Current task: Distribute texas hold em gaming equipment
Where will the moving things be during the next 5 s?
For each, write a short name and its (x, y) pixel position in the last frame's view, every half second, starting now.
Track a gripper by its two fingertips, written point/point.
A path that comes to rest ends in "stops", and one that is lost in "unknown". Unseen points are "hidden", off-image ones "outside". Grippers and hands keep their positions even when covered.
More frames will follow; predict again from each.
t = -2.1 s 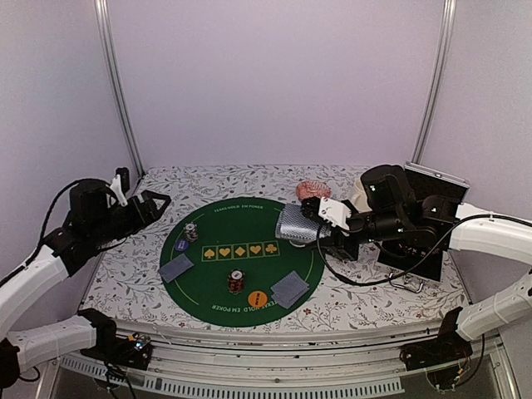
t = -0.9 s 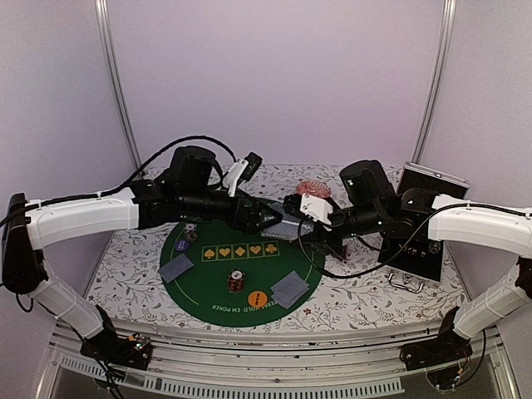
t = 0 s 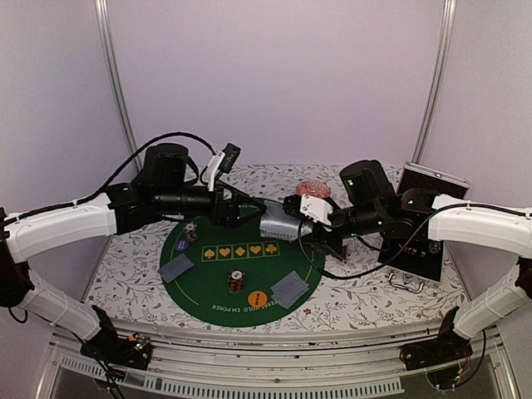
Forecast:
blue-backed card deck: (283, 223) (283, 223) (283, 223) (283, 223) (286, 223) (288, 223) (289, 221) (291, 218) stops
black-suit number card: (283, 219) (283, 219) (282, 217) (279, 214) (263, 199) (230, 178) (212, 202) hidden hidden hidden hidden
picture playing card: hidden hidden hidden hidden (286, 221) (288, 221) (289, 219) (291, 215) stops
robot's left gripper: (248, 198)/(265, 209) (261, 210)/(266, 213) (265, 212)/(265, 212) (262, 207)/(262, 207) (246, 193)/(246, 193) (209, 173)/(210, 173) (207, 205)/(207, 206) (208, 249)/(209, 249) (209, 267)/(209, 267) (208, 266)/(208, 266) (202, 267)/(202, 267)
robot's right gripper: (291, 245)/(293, 228) (291, 245)/(293, 228) (291, 245)/(294, 228) (291, 245)/(294, 227) (294, 242)/(296, 225) (295, 243)/(298, 226) (296, 242)/(299, 225) (299, 238)/(301, 220) (301, 237)/(304, 219) stops

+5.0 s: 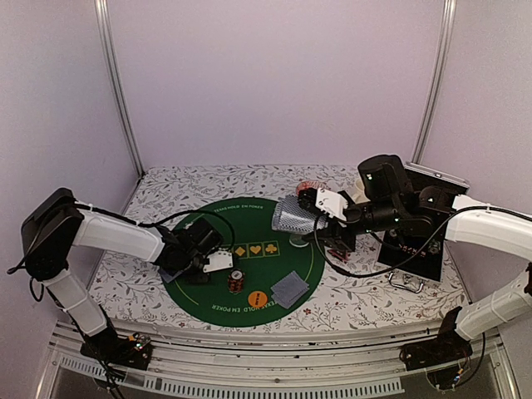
robot's left gripper: (202, 267)/(202, 267) (202, 263)/(203, 268) (206, 258)/(208, 280) (234, 189)/(250, 223) (266, 182)/(287, 198) (270, 189)/(293, 205) (266, 187)/(290, 205) (269, 183)/(279, 193) (282, 192)/(287, 199) (288, 200)/(288, 200) (280, 196)/(281, 196)

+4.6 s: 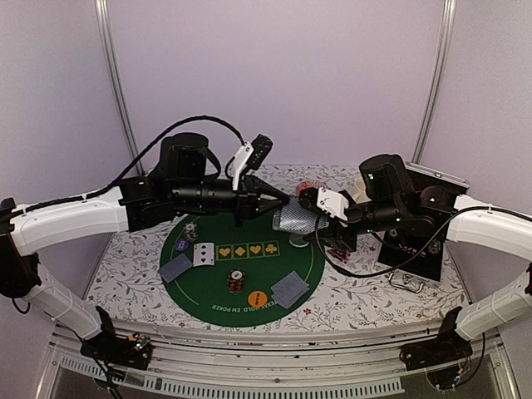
picture playing card: (296, 214) (290, 209) (285, 204) hidden hidden hidden hidden hidden hidden hidden hidden
robot's left gripper: (288, 200)/(288, 200) (280, 197)/(280, 197) (271, 195)/(271, 195) (228, 155)/(228, 155) (221, 199)/(221, 199) (226, 234)/(226, 235) (233, 250)/(233, 251) (235, 255)/(235, 255) (234, 257)/(234, 257) (231, 256)/(235, 263) (237, 241)/(243, 250)

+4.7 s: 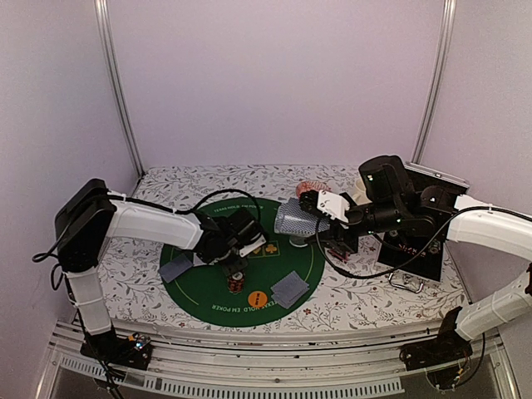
robot's left gripper: (233, 253)/(237, 261) (236, 221)/(251, 240) (249, 178)/(267, 202) (275, 189)/(293, 208) (273, 189)/(293, 207) (268, 188)/(287, 206) (275, 188)/(295, 207) (268, 185)/(289, 204) (267, 185)/(282, 202) (272, 191)/(280, 200) (279, 199)/(284, 205)

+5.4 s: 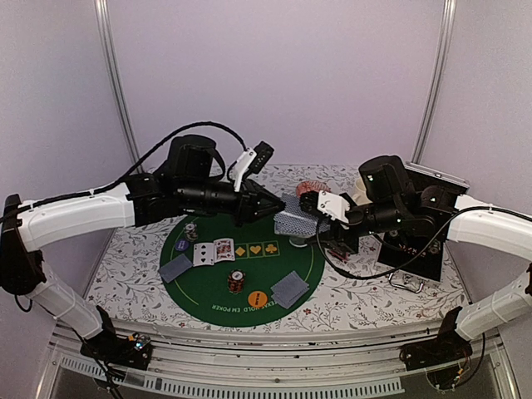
white low-number card: (298, 214) (288, 201) (264, 173) hidden hidden hidden hidden hidden hidden hidden hidden
robot's left gripper: (282, 204)/(283, 206) (280, 200)/(280, 200) (256, 180)/(256, 180) (224, 177)/(224, 177) (234, 223)/(234, 223) (240, 239)/(240, 239) (242, 242)/(242, 243) (239, 223)/(239, 223) (240, 241)/(240, 241) (243, 252)/(243, 253) (244, 254)/(244, 254)

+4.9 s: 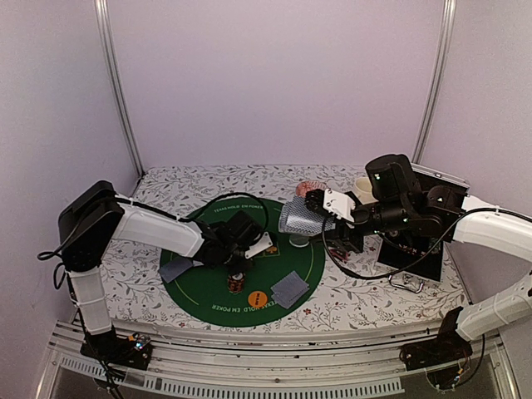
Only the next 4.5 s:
blue-backed card deck: (302, 218) (302, 218) (302, 218) (300, 218) (296, 219) (291, 219) (287, 221) (282, 223) (226, 192) (188, 183)
robot's left gripper: (244, 254)/(244, 254) (242, 253)/(245, 258) (243, 251)/(246, 258) (246, 234)/(253, 245) (232, 184)/(254, 203) (259, 200)/(267, 209) (277, 209)/(282, 215) (284, 220)/(284, 220) (225, 182)/(226, 182) (178, 178)/(179, 179)
robot's right gripper: (310, 240)/(312, 222) (310, 240)/(312, 222) (310, 240)/(312, 222) (310, 240)/(312, 222) (310, 241)/(312, 222) (302, 240)/(304, 221) (295, 244)/(297, 225) (292, 246)/(294, 227) (316, 210)/(337, 184) (331, 229)/(359, 222)

